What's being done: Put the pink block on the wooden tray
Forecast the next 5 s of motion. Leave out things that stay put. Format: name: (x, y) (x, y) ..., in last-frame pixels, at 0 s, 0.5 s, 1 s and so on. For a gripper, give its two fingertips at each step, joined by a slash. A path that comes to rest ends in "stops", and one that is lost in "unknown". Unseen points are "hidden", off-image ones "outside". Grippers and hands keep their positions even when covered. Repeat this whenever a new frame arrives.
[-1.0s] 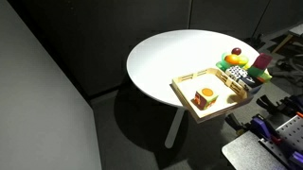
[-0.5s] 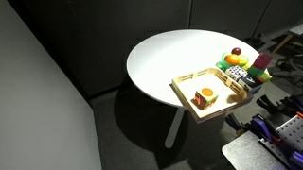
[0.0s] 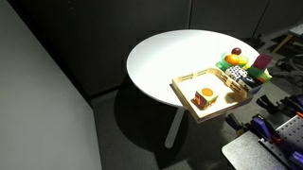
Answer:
gripper: outside outside outside/(290, 33) (301, 33)/(286, 35) (301, 33)/(286, 36) (296, 41)/(282, 44) (287, 49)/(275, 53) (279, 53)/(268, 58) (274, 57)/(264, 62) (271, 61)/(265, 64) (272, 62)/(266, 65)

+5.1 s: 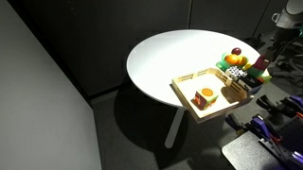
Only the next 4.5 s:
pink block: (261, 63) (257, 67) (251, 73) (239, 88) (236, 95) stops
gripper: (272, 62)/(266, 66) (266, 66)/(261, 70) (260, 71)/(256, 76) (254, 72)/(251, 79) (253, 68)/(248, 78) (255, 64)/(244, 70) (255, 55)/(237, 58) (269, 56)/(246, 60) (294, 56)/(267, 62) (301, 52)/(276, 59)

